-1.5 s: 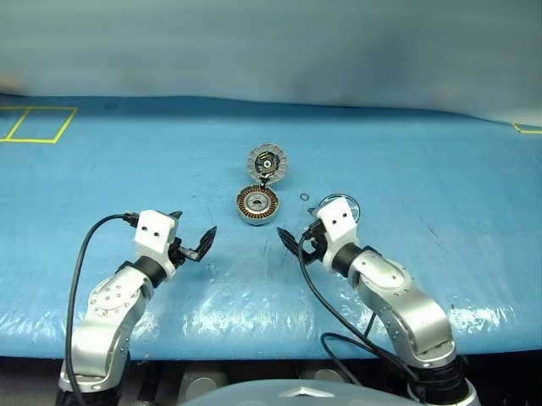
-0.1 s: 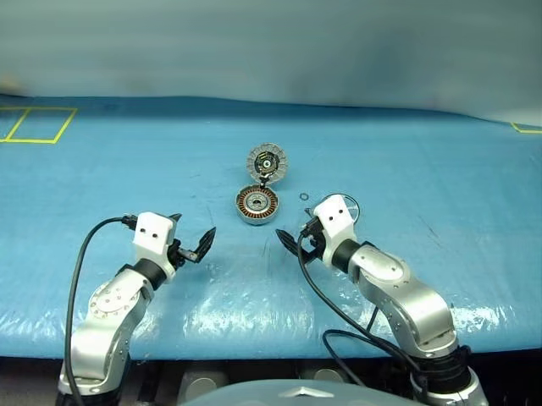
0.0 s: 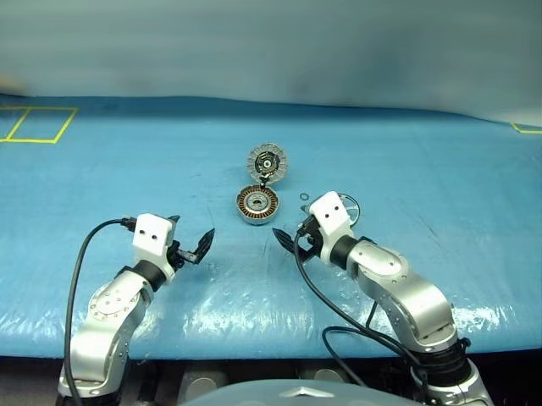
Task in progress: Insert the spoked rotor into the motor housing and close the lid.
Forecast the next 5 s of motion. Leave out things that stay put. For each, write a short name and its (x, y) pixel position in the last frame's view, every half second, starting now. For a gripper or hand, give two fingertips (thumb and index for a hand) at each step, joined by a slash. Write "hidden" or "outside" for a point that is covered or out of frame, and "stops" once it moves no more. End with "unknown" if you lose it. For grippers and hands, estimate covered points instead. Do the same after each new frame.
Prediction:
motor housing with copper coils: (257, 205) (257, 205) (257, 205) (254, 205) (255, 234) (252, 249) (247, 252) (254, 231) (260, 205) (264, 189) (264, 189)
round motor lid with circuit board: (267, 163) (267, 163) (267, 163) (263, 164) (262, 189) (261, 200) (247, 204) (257, 186) (268, 163) (274, 150) (274, 150)
left gripper: (180, 216)/(214, 228) (181, 222)/(216, 234) (182, 228)/(217, 240) (197, 240)/(229, 259) (193, 238)/(226, 257) (196, 234)/(229, 253) (202, 232)/(233, 253) (204, 232)/(235, 254) (208, 233)/(239, 255) stops
right gripper: (272, 228)/(301, 207) (257, 229)/(280, 202) (243, 230)/(259, 196) (243, 217)/(253, 200) (246, 249)/(255, 231) (241, 263)/(252, 245) (228, 280)/(245, 239) (249, 255)/(269, 221) (266, 231)/(287, 204) (266, 211)/(286, 186) (241, 208)/(258, 181)
human hand: outside outside outside outside outside outside (496, 353)/(486, 343) (413, 227)/(412, 223) (361, 164)/(368, 171) (493, 266)/(496, 282) outside

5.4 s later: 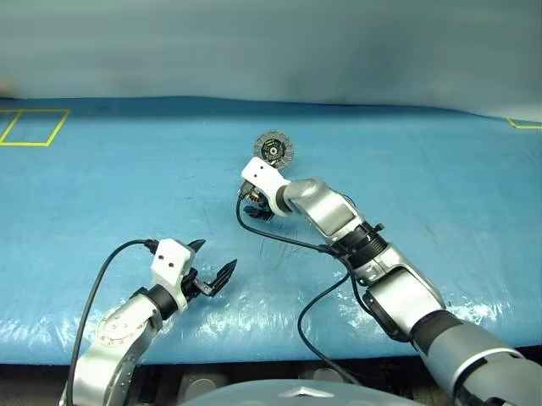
motor housing with copper coils: (264, 189) (255, 218) (247, 246) (243, 254) stops
round motor lid with circuit board: (274, 150) (264, 174) (254, 197) (250, 205) stops
small black ring washer: hidden hidden (299, 197) hidden hidden (301, 197) hidden hidden hidden (247, 244) (246, 246)
left gripper: (206, 240)/(236, 259) (203, 241)/(233, 260) (201, 242)/(229, 262) (203, 242)/(231, 262) (206, 241)/(235, 263) (219, 238)/(249, 264) (225, 241)/(255, 272) (226, 241)/(256, 274) (226, 244)/(257, 273) (212, 251)/(243, 277) (212, 250)/(243, 276)
right gripper: (244, 209)/(258, 184) (239, 234)/(251, 212) (234, 259)/(244, 241) (245, 254)/(260, 234) (268, 234)/(291, 207) (281, 204)/(303, 189) (287, 199)/(300, 192) (289, 195)/(294, 192) (305, 212)/(308, 209) (246, 247)/(249, 237) (244, 248)/(247, 241)

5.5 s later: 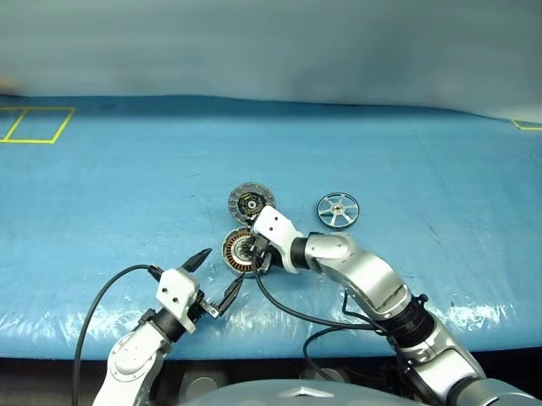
right gripper: (242, 249)/(245, 245) (238, 249)/(240, 246) (242, 250)/(244, 246) (242, 250)/(244, 246) (241, 250)/(243, 246) (240, 250)/(243, 245) (240, 248)/(242, 245) (240, 247)/(243, 244) (242, 247)/(244, 242) (242, 247)/(244, 242) (254, 244)/(258, 237)

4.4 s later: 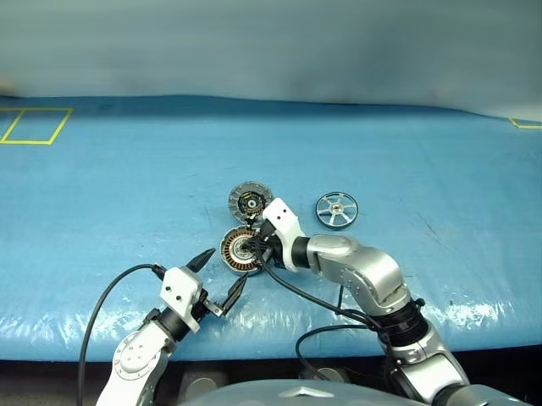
spoked metal rotor: (336, 210) (338, 211) (339, 211) (339, 211) (340, 210) (328, 214) (296, 225) (264, 236) (253, 244) (248, 249) (248, 249)
right gripper: (241, 247)/(244, 242) (242, 248)/(245, 243) (303, 228)/(310, 216) (325, 221)/(335, 206) (329, 219)/(336, 207) (320, 221)/(325, 213) (291, 232)/(295, 224) (262, 243)/(265, 235) (252, 250)/(256, 241) (252, 263)/(257, 240) (246, 249)/(249, 244)

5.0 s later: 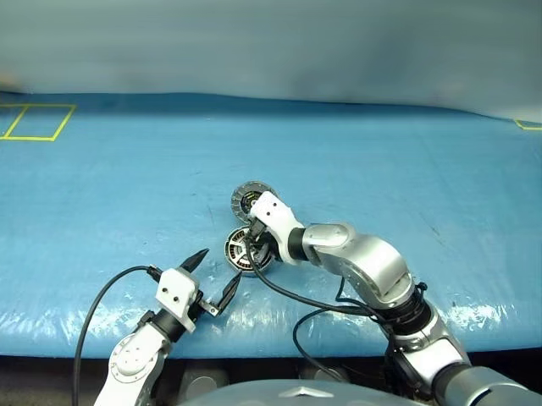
round motor lid with circuit board: (255, 202) (253, 204) (253, 203) (253, 203) (247, 244) stops
right gripper: (246, 249)/(249, 244) (251, 245)/(253, 241) (285, 213)/(288, 210) (252, 181)/(254, 178) (236, 230)/(238, 227) (229, 249)/(230, 245) (227, 254)/(243, 228) (230, 255)/(253, 225) (230, 253)/(249, 229) stops

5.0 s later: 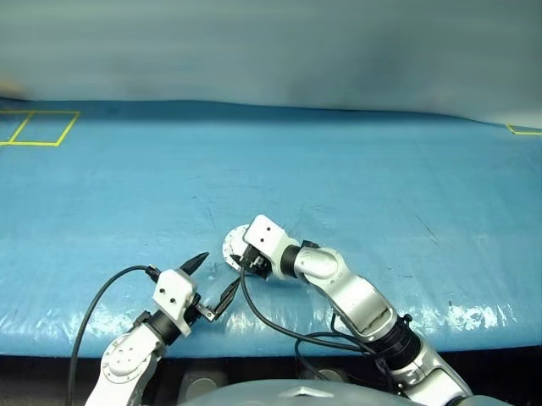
left gripper: (209, 252)/(240, 277) (192, 245)/(203, 253) (187, 241)/(191, 242) (188, 238)/(191, 239) (219, 220)/(221, 222) (229, 219)/(231, 221) (232, 223)/(235, 226) (235, 228)/(238, 230) (235, 227)/(238, 230) (233, 227)/(235, 230) (230, 226)/(233, 228)
right gripper: (230, 255)/(249, 232) (230, 252)/(249, 229) (232, 246)/(252, 225) (234, 244)/(252, 223) (233, 245)/(252, 223) (241, 247)/(261, 228) (251, 250)/(272, 234) (261, 252)/(283, 239) (262, 241)/(267, 243) (260, 244)/(266, 251) (260, 244)/(266, 251)

